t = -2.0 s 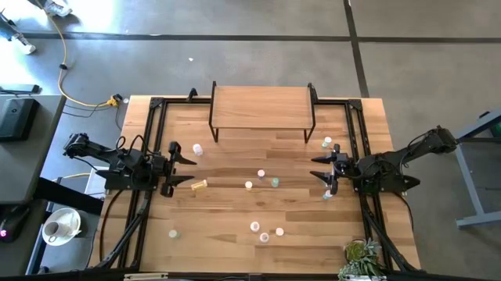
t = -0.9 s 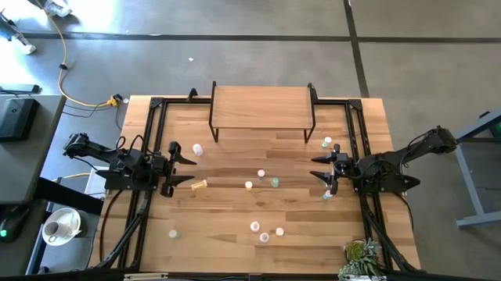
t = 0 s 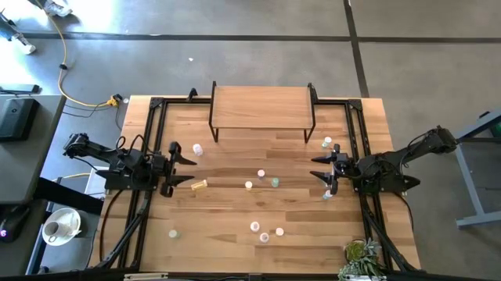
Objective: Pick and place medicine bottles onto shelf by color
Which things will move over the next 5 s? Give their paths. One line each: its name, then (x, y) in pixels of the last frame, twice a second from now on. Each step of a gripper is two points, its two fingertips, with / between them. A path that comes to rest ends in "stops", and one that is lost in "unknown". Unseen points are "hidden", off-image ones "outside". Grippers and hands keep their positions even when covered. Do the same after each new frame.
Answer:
robot's left gripper: (197, 166)/(195, 177) (197, 166)/(195, 177) (197, 157)/(196, 169) (194, 146)/(195, 159) (186, 130)/(192, 141) (192, 133)/(200, 142) (190, 132)/(199, 138) (191, 142)/(200, 147) stops

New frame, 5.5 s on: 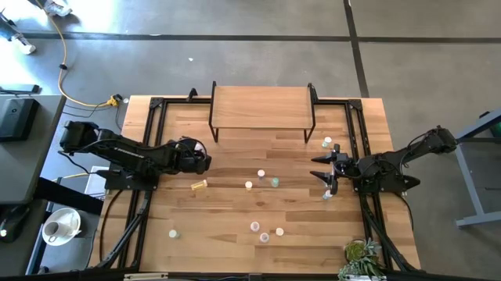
white medicine bottle: (199, 149) (200, 149) (199, 136) (203, 105) (219, 90) hidden hidden hidden hidden (224, 93) (224, 93)
robot's left gripper: (194, 147)/(201, 150) (196, 147)/(201, 150) (191, 128)/(197, 131) (196, 99)/(203, 103) (218, 85)/(224, 89) (222, 90)/(227, 94) (221, 90)/(226, 94) (219, 90)/(226, 94) (220, 87)/(228, 92) (215, 78)/(223, 84) (219, 102)/(224, 111)

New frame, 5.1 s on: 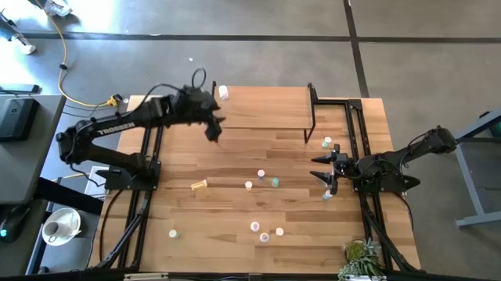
robot's left gripper: (220, 110)/(225, 119) (225, 145)/(227, 155) (227, 168)/(227, 179) (230, 164)/(231, 175) stops
robot's right gripper: (310, 172)/(311, 161) (310, 172)/(311, 161) (310, 172)/(311, 161) (310, 172)/(311, 162) (311, 165)/(311, 156) (311, 163)/(311, 153) (292, 170)/(293, 158) (271, 173)/(274, 161) (259, 176)/(261, 165) stops

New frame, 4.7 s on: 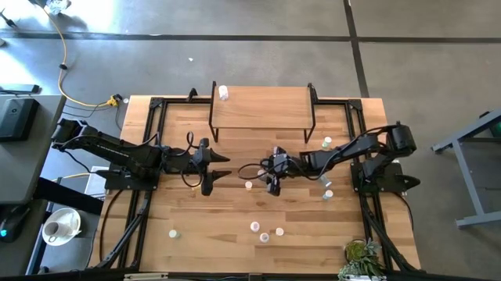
purple bottle with white cap: (261, 175) (261, 175) (261, 174) (261, 167) (263, 156) (276, 131) (289, 105) (297, 90) hidden hidden (295, 96)
robot's right gripper: (259, 178)/(261, 168) (259, 179)/(261, 168) (259, 177)/(261, 170) (260, 176)/(261, 171) (260, 154)/(262, 148) (275, 104)/(279, 100) (293, 84)/(298, 82) (292, 93)/(296, 91) (292, 95)/(296, 93) (291, 96)/(298, 93) (294, 92)/(301, 88)

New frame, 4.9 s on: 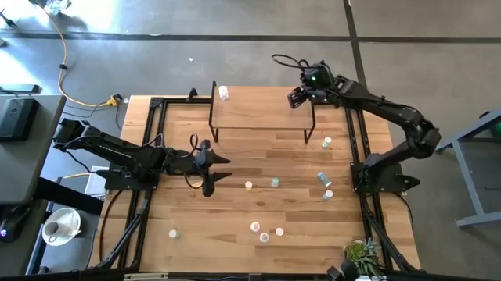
orange bottle with white cap: (249, 186) (249, 186) (249, 186) (249, 186) (249, 186) (250, 186) (251, 185) (251, 185) (251, 184) (250, 163) (245, 124)
robot's left gripper: (231, 163)/(232, 174) (229, 167)/(230, 178) (235, 176)/(237, 186) (241, 181)/(242, 191) (245, 183)/(246, 193) (251, 182)/(252, 192) (251, 180)/(253, 190) (251, 181)/(253, 187) (252, 181)/(253, 186) (251, 160)/(253, 166) (242, 116)/(245, 122)
robot's right gripper: (293, 92)/(301, 88) (294, 107)/(300, 102) (290, 116)/(296, 110) (291, 117)/(297, 111) (295, 116)/(302, 110) (296, 116)/(303, 110) stops

